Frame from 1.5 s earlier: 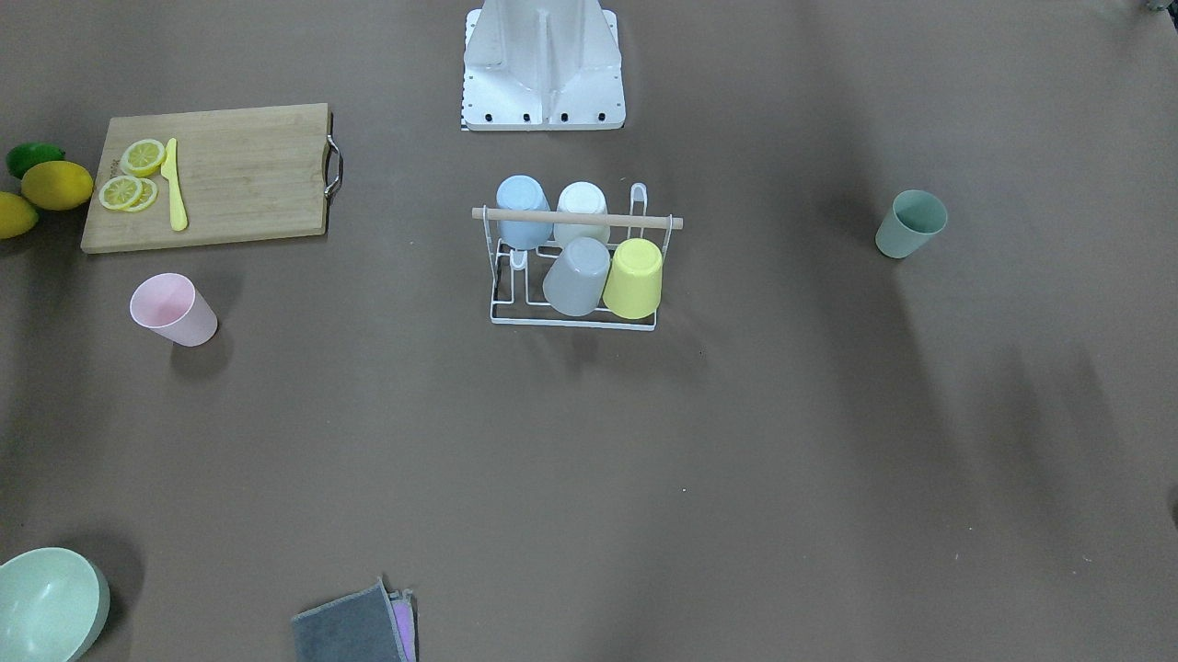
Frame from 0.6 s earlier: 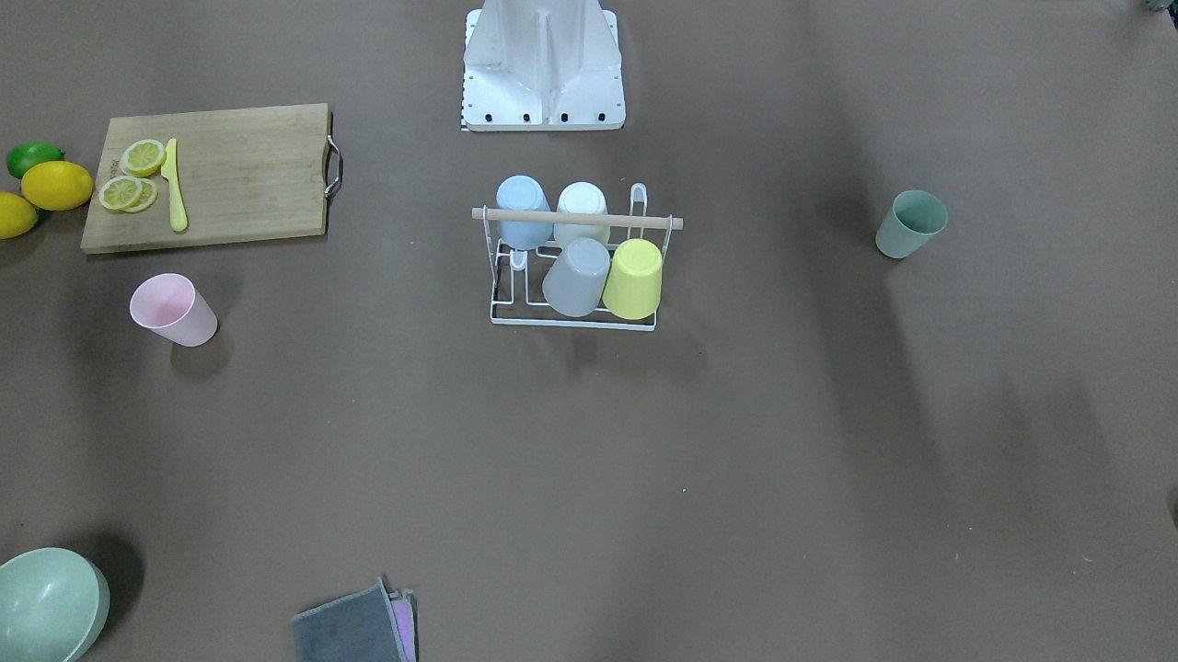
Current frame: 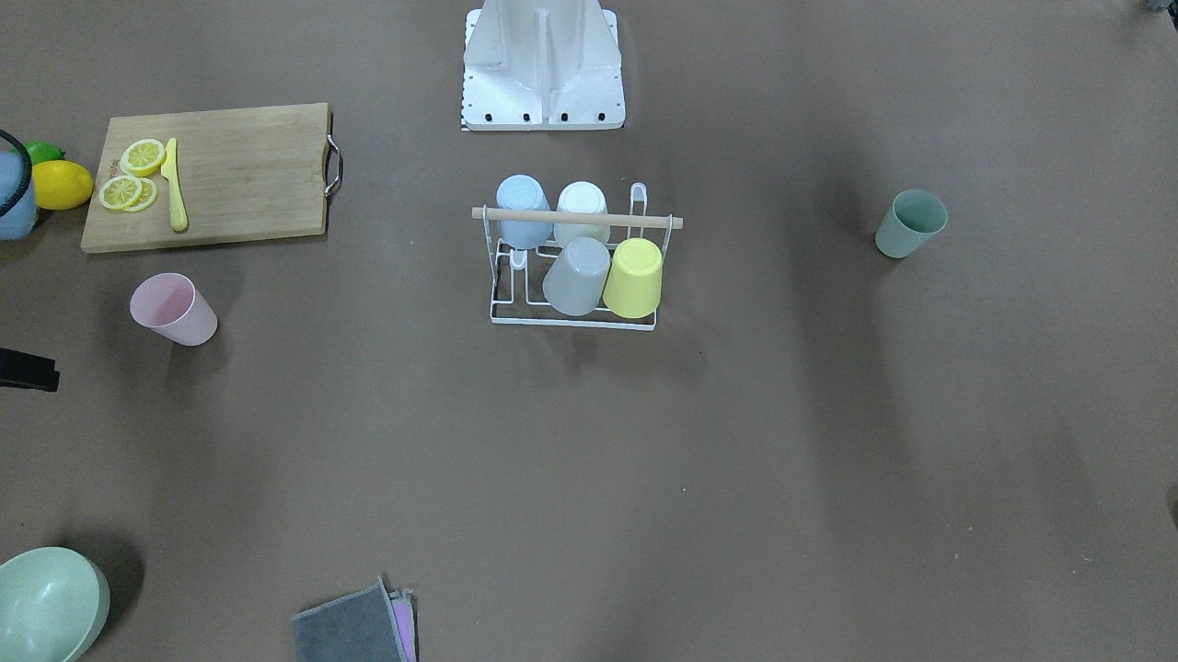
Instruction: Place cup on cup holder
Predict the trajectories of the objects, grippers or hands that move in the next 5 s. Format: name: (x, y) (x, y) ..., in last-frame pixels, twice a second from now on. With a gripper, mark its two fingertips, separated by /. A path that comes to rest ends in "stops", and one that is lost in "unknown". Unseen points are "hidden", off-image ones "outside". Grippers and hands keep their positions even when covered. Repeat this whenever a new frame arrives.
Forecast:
robot's left gripper: outside outside outside outside/(1119, 407) (1082, 356)/(1009, 357) (1034, 316)/(967, 315) (979, 284)/(919, 285) (966, 266)/(908, 266) (954, 253)/(897, 253) (954, 239)/(898, 239) (952, 234)/(897, 235)
robot's right gripper: (103, 376)/(19, 384) (154, 377)/(75, 391) (190, 375)/(117, 386) (212, 355)/(144, 360) (216, 337)/(152, 343) (215, 327)/(152, 333) (215, 324)/(153, 329) (219, 322)/(162, 326) (222, 319)/(175, 321) (208, 330)/(160, 334) (188, 341)/(142, 353)

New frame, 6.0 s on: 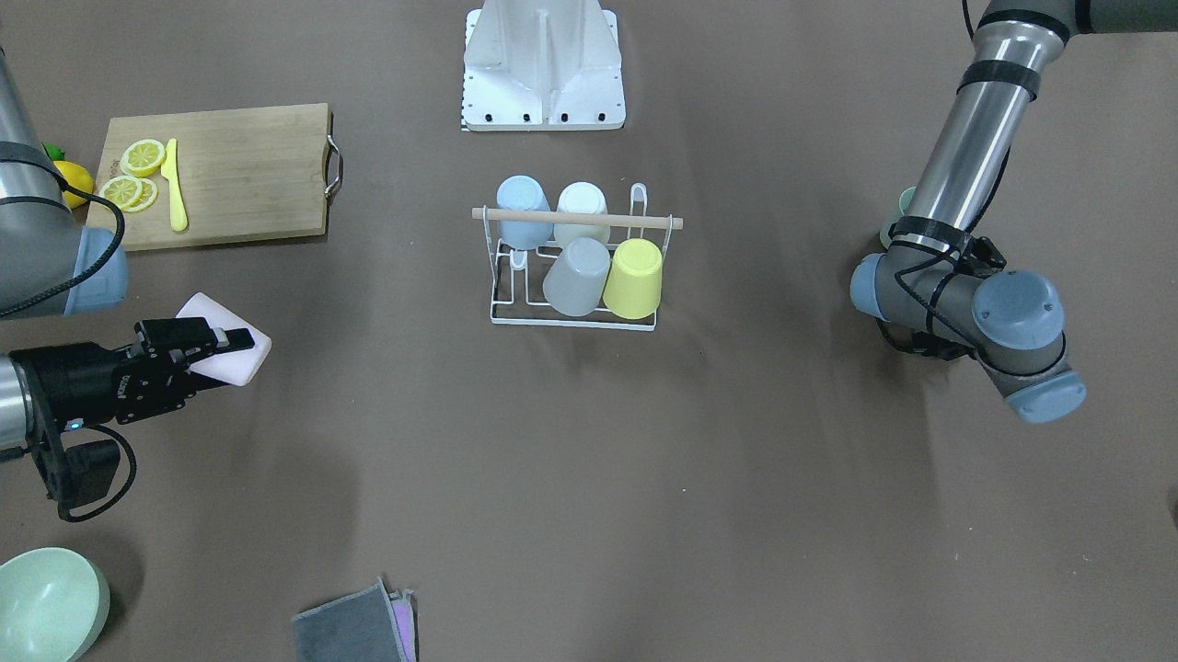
pink cup: (223, 340) (230, 335) (241, 332) (258, 336) (275, 340) (336, 308) (400, 275) (443, 260) (485, 247) (511, 237) (514, 232)
green cup: (911, 222) (921, 218) (936, 235) (959, 292) (983, 350) (993, 374) (1004, 381) (1025, 344) (996, 283) (936, 241) (835, 223)
robot's left gripper: (944, 222)/(894, 225) (936, 216)/(897, 219) (968, 238)/(930, 240) (996, 281)/(959, 275) (1011, 352)/(972, 335) (1015, 396)/(976, 371) (1025, 394)/(983, 363) (1051, 359)/(1011, 321) (1033, 301)/(1000, 252) (937, 250)/(914, 195) (800, 242)/(777, 189)
robot's right gripper: (253, 338)/(237, 371) (251, 313)/(256, 362) (246, 297)/(266, 361) (242, 307)/(256, 376) (279, 298)/(285, 359) (332, 267)/(341, 320) (403, 231)/(417, 278) (444, 220)/(458, 264) (493, 210)/(510, 251) (520, 187)/(541, 226) (521, 183)/(541, 221)

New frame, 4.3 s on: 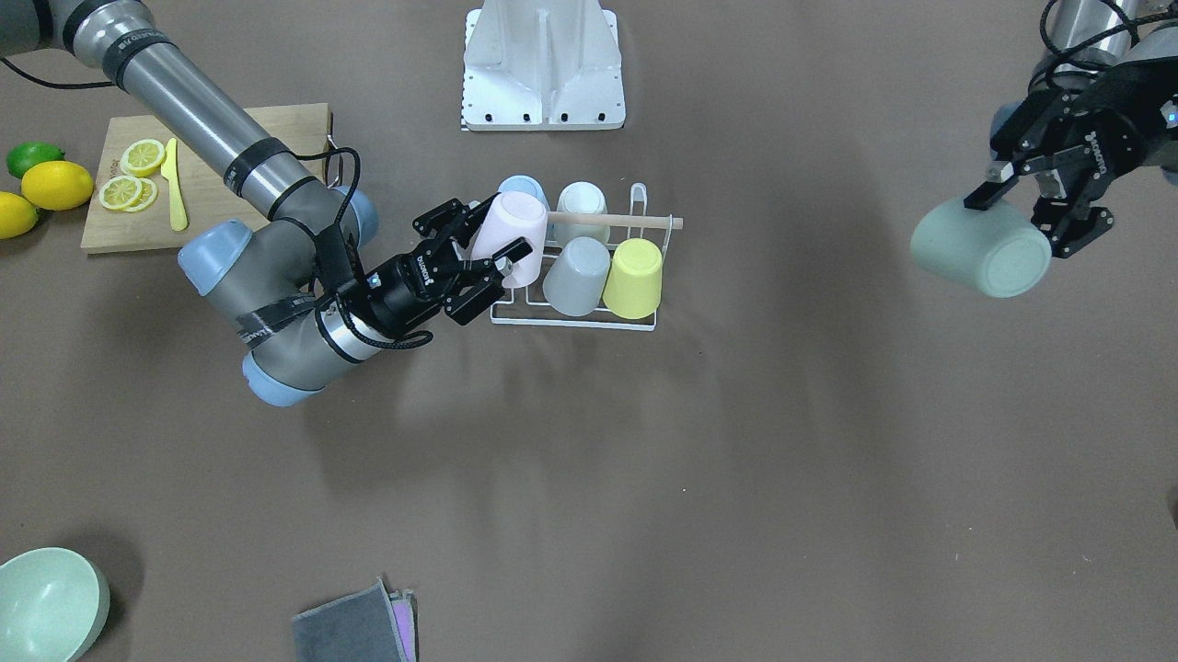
pink cup: (510, 239) (513, 234) (515, 230) (517, 231) (516, 253) (515, 274) stops
green cup: (979, 248) (878, 230) (776, 212) (694, 195) (677, 179) (661, 164) (659, 166) (657, 169) (655, 171) (652, 179) (649, 187)
robot's left gripper: (989, 265)/(963, 211) (862, 245)/(840, 191) (751, 233)/(725, 183) (709, 213)/(681, 166) (697, 191)/(670, 145) (681, 181)/(655, 137) (670, 181)/(644, 138) (671, 184)/(644, 142) (676, 188)/(648, 145) (674, 194)/(645, 153) (670, 203)/(641, 163)
robot's right gripper: (509, 197)/(529, 237) (524, 182)/(545, 220) (517, 186)/(537, 223) (510, 188)/(532, 233) (494, 196)/(517, 249) (446, 216)/(466, 277) (410, 246)/(434, 326) (377, 285)/(394, 370) (344, 315)/(346, 384) (325, 331)/(308, 353) (308, 300)/(271, 294)

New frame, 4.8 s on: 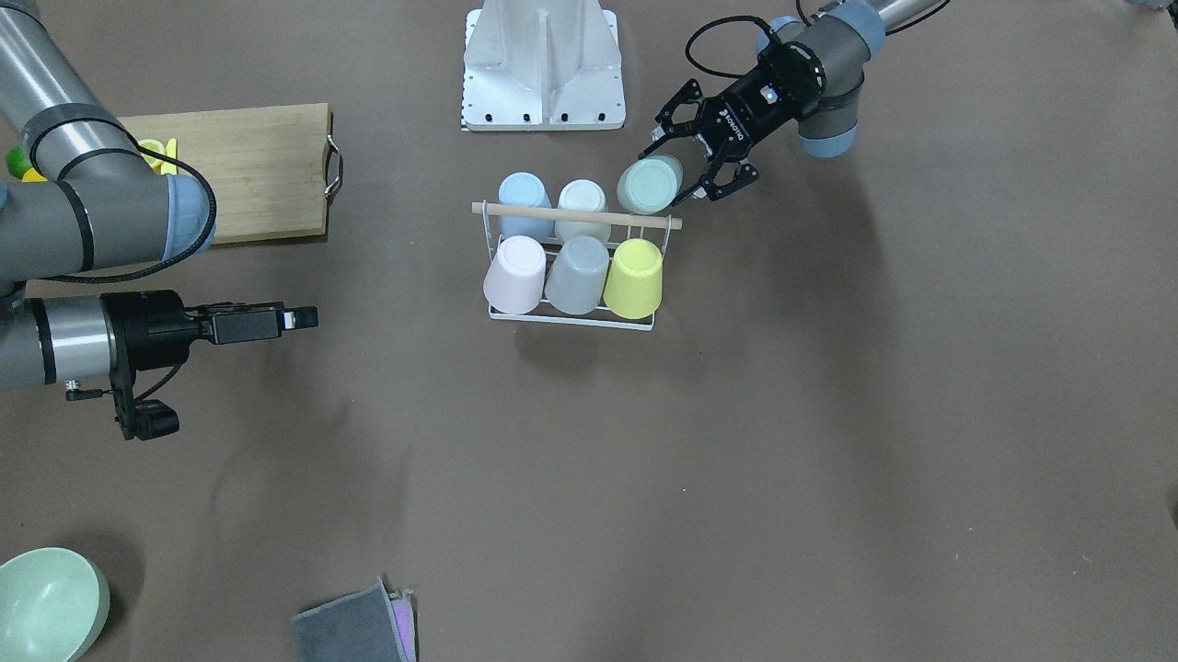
green cup: (650, 184) (646, 193) (642, 202) stops
robot's left gripper: (669, 202)/(641, 161) (672, 203)/(643, 162) (686, 209)/(645, 150) (736, 246)/(688, 193) (872, 361)/(808, 327) (1025, 416)/(951, 394) (1164, 394)/(1083, 381) outside/(1146, 298) outside/(1171, 216) outside/(1153, 217) outside/(1150, 222)
robot's right gripper: (318, 315)/(288, 311) (271, 272)/(219, 269) (212, 288)/(145, 301) (169, 295)/(104, 321) (113, 307)/(48, 337) (40, 314)/outside (6, 315)/outside outside outside outside outside

